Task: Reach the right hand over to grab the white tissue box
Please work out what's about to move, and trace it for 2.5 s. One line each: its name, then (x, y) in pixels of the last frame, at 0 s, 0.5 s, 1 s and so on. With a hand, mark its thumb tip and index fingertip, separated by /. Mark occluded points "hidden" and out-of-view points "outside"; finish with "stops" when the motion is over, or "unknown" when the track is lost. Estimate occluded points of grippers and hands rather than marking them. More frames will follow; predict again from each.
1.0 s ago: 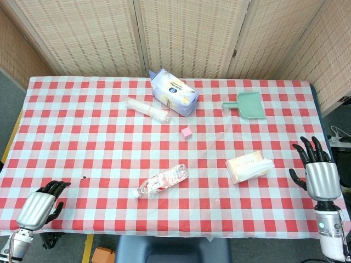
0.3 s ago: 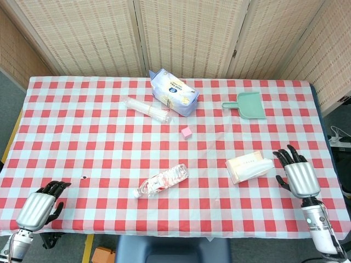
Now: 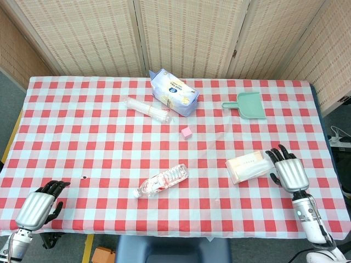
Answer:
white tissue sheet: (254, 169) (254, 169) (252, 168) (251, 170) (250, 157) (261, 123)
right robot hand: (271, 174)/(267, 152) (267, 172)/(262, 153) (259, 170)/(254, 155) (263, 172)/(257, 158) (262, 157)/(255, 142) (274, 122)/(272, 107)

